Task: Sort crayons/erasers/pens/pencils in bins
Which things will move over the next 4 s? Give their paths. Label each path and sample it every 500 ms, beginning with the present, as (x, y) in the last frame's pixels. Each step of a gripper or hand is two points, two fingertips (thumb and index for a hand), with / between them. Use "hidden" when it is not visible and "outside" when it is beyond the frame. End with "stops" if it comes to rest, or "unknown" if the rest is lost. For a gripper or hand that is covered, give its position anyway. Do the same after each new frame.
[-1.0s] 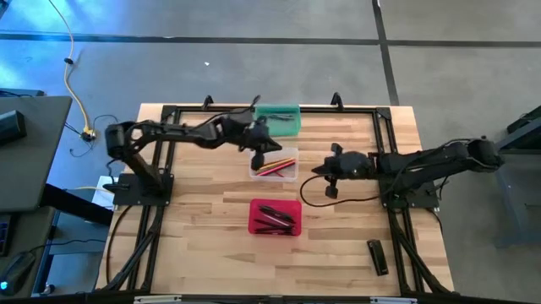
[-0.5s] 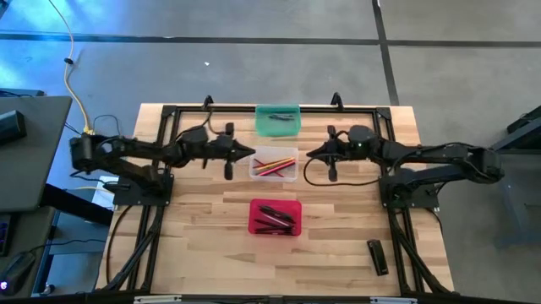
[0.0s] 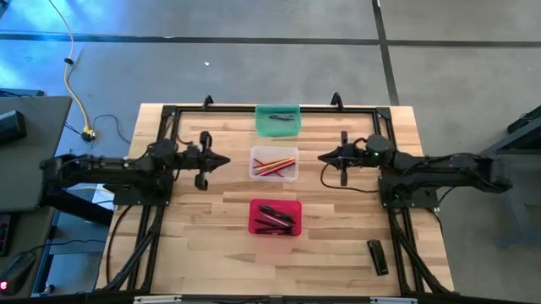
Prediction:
human hand: outside outside outside outside outside outside outside (0, 283)/(9, 265) (0, 272)/(11, 260)
robot's left gripper: (231, 160)/(231, 160) (217, 162)/(217, 162) (208, 153)/(208, 153) (212, 153)/(212, 153) stops
robot's right gripper: (317, 158)/(317, 158) (333, 158)/(333, 158) (342, 152)/(342, 152) stops

